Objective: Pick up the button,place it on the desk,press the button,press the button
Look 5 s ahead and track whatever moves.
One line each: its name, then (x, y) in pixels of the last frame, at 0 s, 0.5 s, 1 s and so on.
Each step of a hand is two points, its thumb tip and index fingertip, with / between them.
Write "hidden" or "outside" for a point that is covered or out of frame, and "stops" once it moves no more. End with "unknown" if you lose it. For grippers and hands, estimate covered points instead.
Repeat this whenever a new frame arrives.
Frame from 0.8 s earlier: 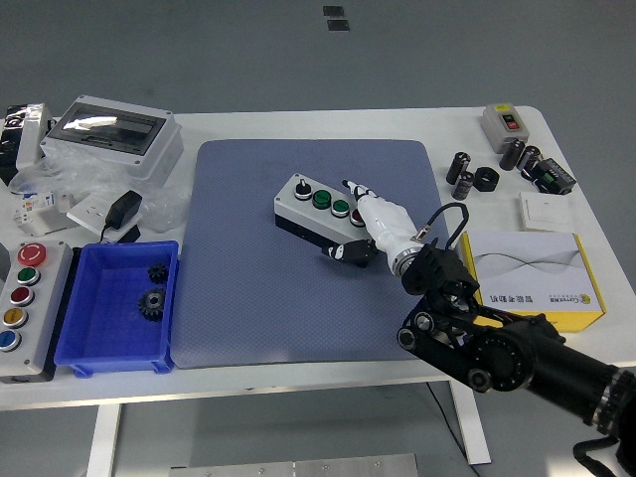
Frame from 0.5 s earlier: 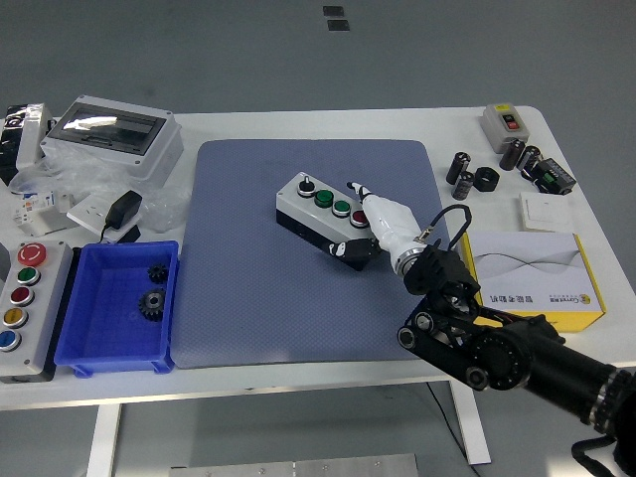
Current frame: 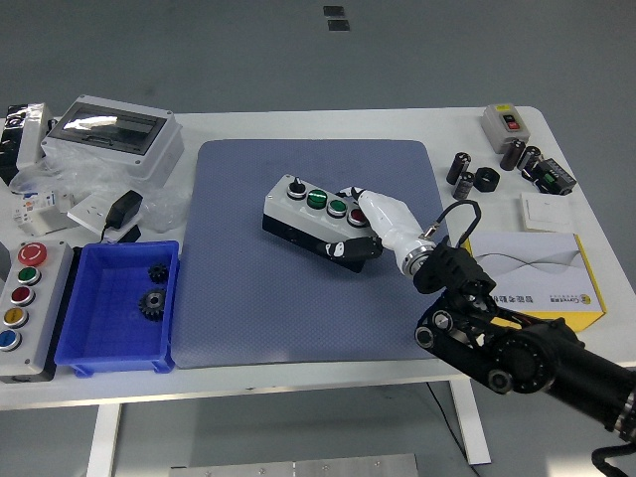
grey push-button box: (320, 223) (306, 248) (310, 265) (315, 268) (322, 270) (328, 268) stops
white and black robot hand: (319, 246)/(335, 195) (317, 281)/(307, 214) (320, 294)/(311, 231) (323, 296)/(316, 235) (331, 295)/(318, 237) (338, 293)/(323, 235) (344, 292)/(329, 236) (335, 285)/(321, 227) (337, 282)/(322, 224) (381, 255)/(365, 190) (400, 262)/(380, 219)

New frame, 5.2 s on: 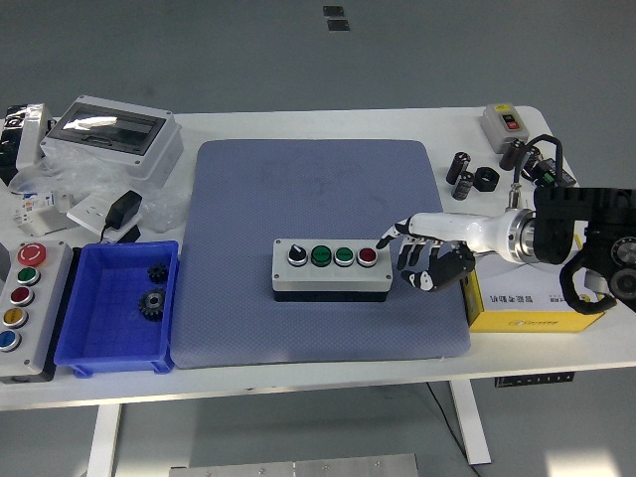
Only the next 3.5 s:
white and black robot hand: (401, 274)/(378, 247) (396, 263)/(377, 258) (384, 256)/(364, 251) (375, 238)/(353, 231) (379, 183)/(358, 165) (412, 186)/(407, 162) (440, 167)/(442, 138) (464, 181)/(448, 138)

